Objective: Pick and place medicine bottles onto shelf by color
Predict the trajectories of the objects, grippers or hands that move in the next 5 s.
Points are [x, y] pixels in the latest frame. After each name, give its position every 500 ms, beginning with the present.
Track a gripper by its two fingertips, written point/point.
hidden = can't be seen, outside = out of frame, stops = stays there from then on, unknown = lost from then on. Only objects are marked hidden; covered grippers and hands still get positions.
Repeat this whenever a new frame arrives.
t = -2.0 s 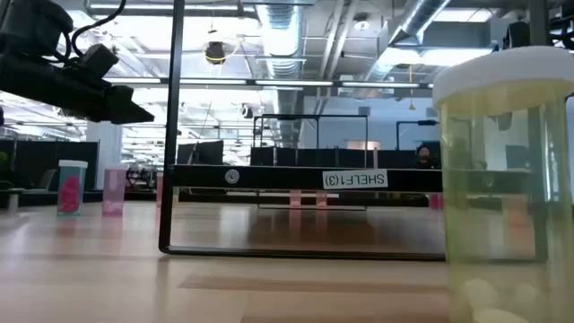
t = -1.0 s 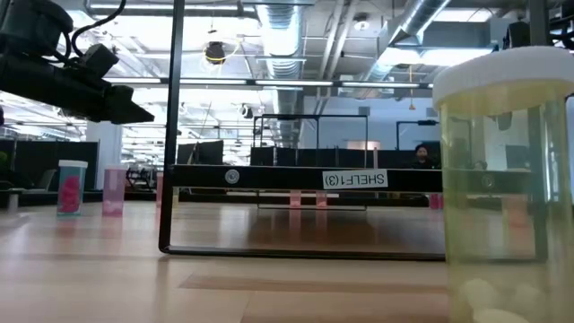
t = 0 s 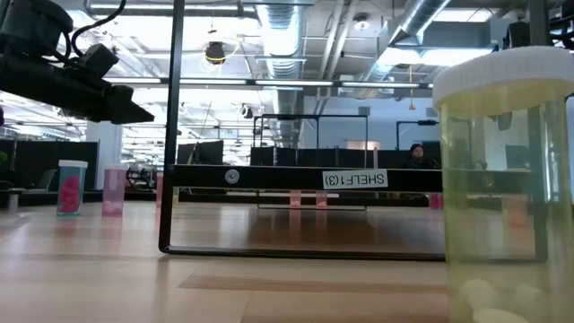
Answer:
robot's left gripper: [147, 118]/[154, 119] [147, 118]/[154, 119] [157, 123]/[162, 111] [155, 124]/[161, 112] [152, 125]/[158, 113] [158, 124]/[165, 107] [169, 72]/[174, 48] [184, 96]/[202, 85] [156, 143]/[175, 146] [158, 162]/[179, 166] [155, 183]/[177, 186]

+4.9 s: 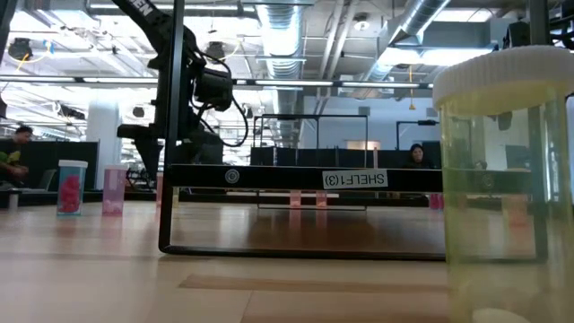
pink medicine bottle: [164, 190] [164, 190] [165, 190] [185, 161] [226, 150] [273, 141] [305, 157] [309, 161] [314, 162] stops
robot's left gripper: [155, 182]/[177, 185] [158, 183]/[171, 185] [162, 183]/[171, 185] [185, 154]/[192, 155] [223, 128]/[227, 127] [280, 134]/[285, 132] [307, 153]/[313, 153] [312, 155]/[315, 155] [315, 155]/[318, 156] [311, 157]/[321, 156] [310, 157]/[321, 156]

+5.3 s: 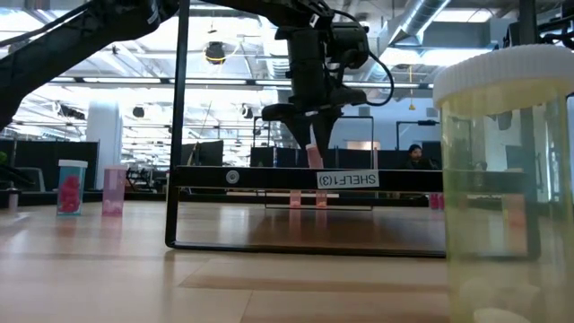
robot's left gripper: [310, 157]/[321, 157] [307, 157]/[317, 157] [305, 162]/[315, 162] [304, 163]/[316, 163] [302, 134]/[320, 132] [251, 86]/[265, 87] [177, 140]/[193, 140] [169, 161]/[185, 163] [173, 175]/[190, 177] [170, 180]/[188, 181] [158, 174]/[181, 174]

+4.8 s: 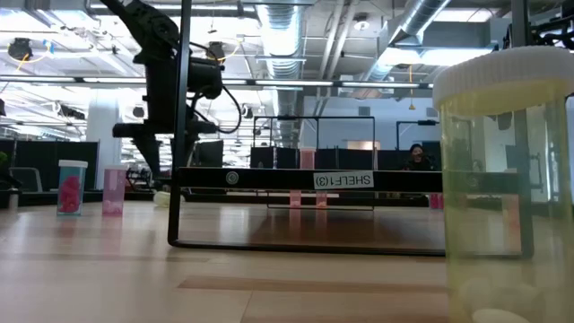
yellow medicine bottle: [169, 199] [169, 199] [169, 199] [166, 199] [172, 194] [177, 188] [193, 153] [234, 137] [287, 91] [309, 72] [293, 107]
robot's left gripper: [157, 175]/[177, 176] [160, 174]/[184, 173] [158, 187]/[181, 185] [151, 197]/[172, 197] [153, 200]/[171, 201] [167, 197]/[175, 197] [194, 147]/[201, 147] [234, 132]/[240, 132] [294, 93]/[299, 90] [319, 62]/[323, 56] [291, 107]/[293, 104]

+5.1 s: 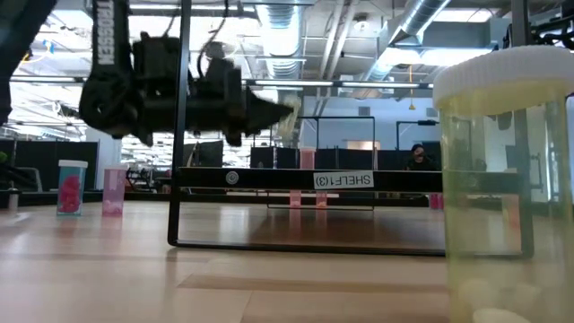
yellow medicine bottle: [289, 117] [280, 141] [280, 157] [279, 164] [284, 165] [288, 166] [287, 166] [285, 167] [281, 167] stops
robot's left gripper: [291, 118]/[292, 115] [282, 139]/[282, 137] [284, 154]/[284, 153] [282, 161]/[283, 160] [286, 158]/[287, 157] [294, 164]/[295, 163] [292, 167]/[293, 165] [291, 169]/[292, 167] [284, 174]/[285, 172] [282, 177]/[283, 172] [282, 145]/[283, 139]

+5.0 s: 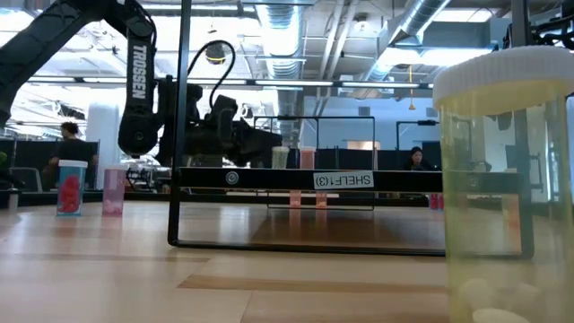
yellow medicine bottle: [279, 166] hidden hidden hidden hidden hidden hidden hidden hidden [255, 162] [198, 165]
robot's left gripper: [282, 145]/[283, 139] [272, 150]/[271, 144] [268, 129]/[267, 122] [266, 166]/[265, 164] [264, 176]/[263, 175] [269, 175]/[269, 174] [269, 175]/[270, 175] [268, 178]/[268, 178] [268, 178]/[269, 177] [251, 153]/[251, 152] [186, 158]/[185, 157]

